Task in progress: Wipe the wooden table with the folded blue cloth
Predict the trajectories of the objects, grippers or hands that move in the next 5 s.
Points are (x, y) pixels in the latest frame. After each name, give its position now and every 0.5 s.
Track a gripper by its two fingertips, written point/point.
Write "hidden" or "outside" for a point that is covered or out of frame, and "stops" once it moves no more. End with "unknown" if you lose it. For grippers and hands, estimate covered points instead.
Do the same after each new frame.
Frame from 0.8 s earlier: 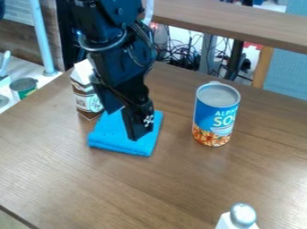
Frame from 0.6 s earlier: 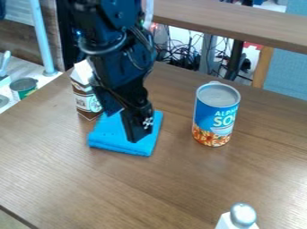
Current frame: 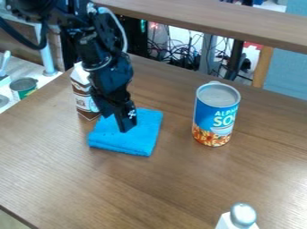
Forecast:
folded blue cloth: (127, 131) (127, 131) (127, 132) (127, 143) (137, 160) (154, 179) (178, 192) (187, 195) (152, 173) (120, 153) (140, 165)
black robot gripper: (108, 116)/(125, 131) (116, 109)/(132, 125) (118, 117)/(135, 133) (119, 132)/(137, 149) (130, 146)/(148, 167) (147, 161)/(164, 187) (174, 173)/(187, 203) (183, 177)/(195, 208) (145, 158)/(160, 183) (112, 141)/(130, 160) (134, 150)/(150, 174)

